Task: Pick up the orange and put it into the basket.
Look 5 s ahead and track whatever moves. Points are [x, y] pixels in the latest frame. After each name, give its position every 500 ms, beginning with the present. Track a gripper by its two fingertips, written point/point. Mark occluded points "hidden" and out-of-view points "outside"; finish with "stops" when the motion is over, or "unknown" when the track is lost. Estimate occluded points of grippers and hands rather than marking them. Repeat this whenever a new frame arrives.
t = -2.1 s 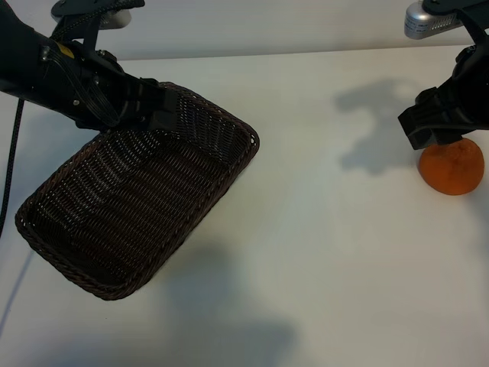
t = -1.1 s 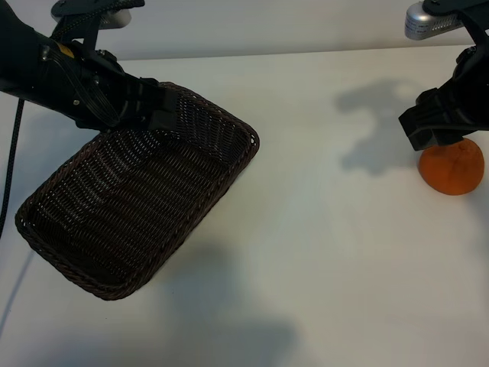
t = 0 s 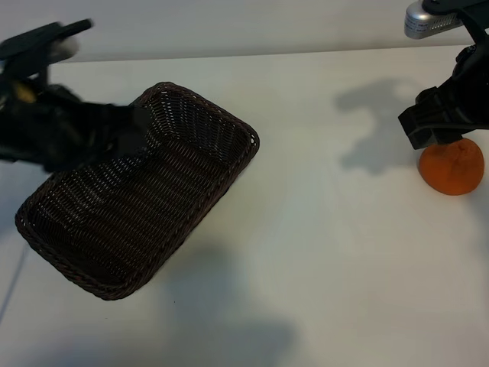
robot's left gripper: [105, 158]/[138, 150] outside/[34, 157] outside/[22, 157] [7, 226]/[35, 194] outside/[14, 234] outside/[12, 247] outside/[17, 255] outside/[11, 251] [8, 277]/[42, 246] outside/[29, 250] [14, 267]/[49, 237]

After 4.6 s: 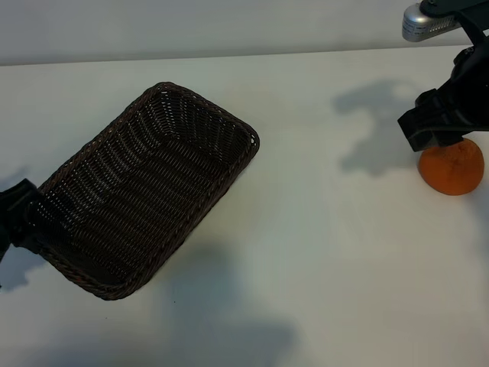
dark brown wicker basket: [138, 190] [138, 190] [138, 190] [138, 190] [140, 189] [146, 184] [162, 172] [173, 162] [169, 160] [181, 149] [200, 134]
robot's left gripper: outside/[30, 250] [18, 265]/[51, 236] [34, 259]/[65, 230] [42, 259]/[72, 231] [47, 263]/[76, 236] [58, 246]/[69, 236] [67, 226]/[76, 218] [86, 198]/[94, 190] [58, 200]/[66, 193] [67, 152]/[76, 147] [96, 127]/[105, 125]

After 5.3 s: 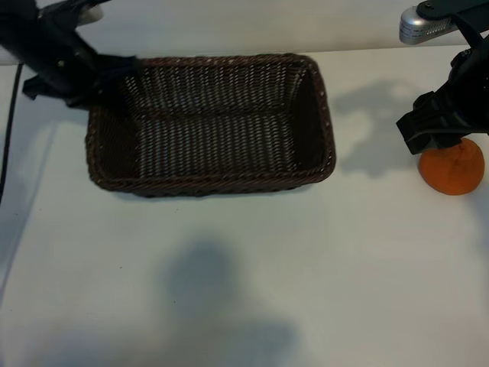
dark brown wicker basket: [211, 125] [241, 133] [255, 137] [257, 138] [262, 137] stops
robot's left gripper: [119, 112]/[129, 111] [155, 114]/[164, 114] [173, 115]/[181, 114] [175, 118]/[184, 117] [179, 118]/[189, 117] [149, 115]/[187, 110] [98, 80]/[140, 82] outside outside outside outside

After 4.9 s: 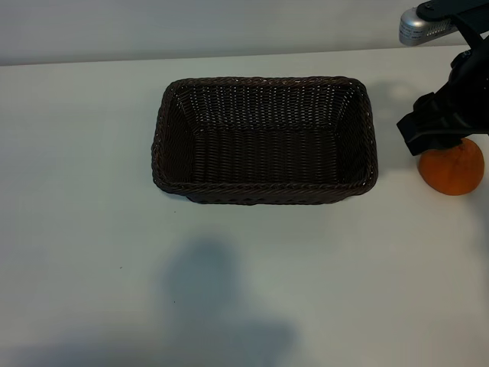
robot's right gripper: [415, 146]/[450, 133] [414, 145]/[449, 132] [414, 145]/[448, 132] [414, 145]/[448, 132] [414, 145]/[448, 132] [413, 145]/[448, 131] [411, 135]/[447, 123] [441, 129]/[479, 118] [464, 134]/outside [451, 138]/[487, 133] [441, 161]/[475, 155]

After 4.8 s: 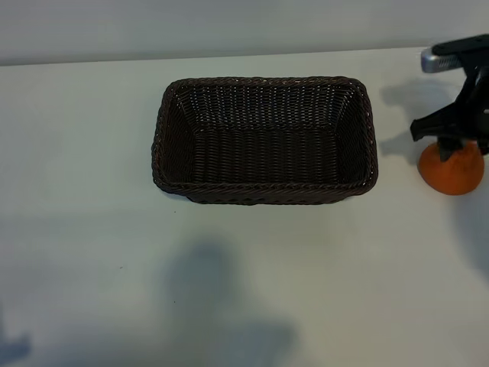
orange: [451, 166] [450, 166] [449, 165] [450, 159] [456, 136] [453, 110] [408, 107] [364, 103] [322, 108] [306, 146] [303, 159]
robot's right gripper: [444, 155]/[480, 149] [434, 168]/[467, 162] [438, 169]/[450, 167] [443, 166]/[448, 165] [461, 117]/[466, 116] [467, 106]/[472, 105] [472, 84]/[477, 84] [361, 81]/[366, 80] [322, 102]/[326, 101] [305, 151]/[309, 149] [304, 157]/[307, 156]

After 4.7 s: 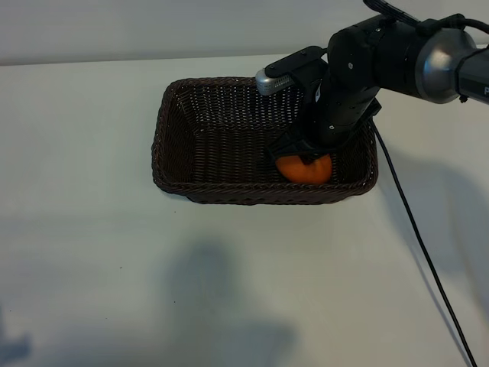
robot's right gripper: [304, 158]/[308, 157] [302, 159]/[309, 156] [281, 147]/[319, 130] [289, 107]/[324, 91] [435, 60]/[474, 55] outside outside outside outside outside outside

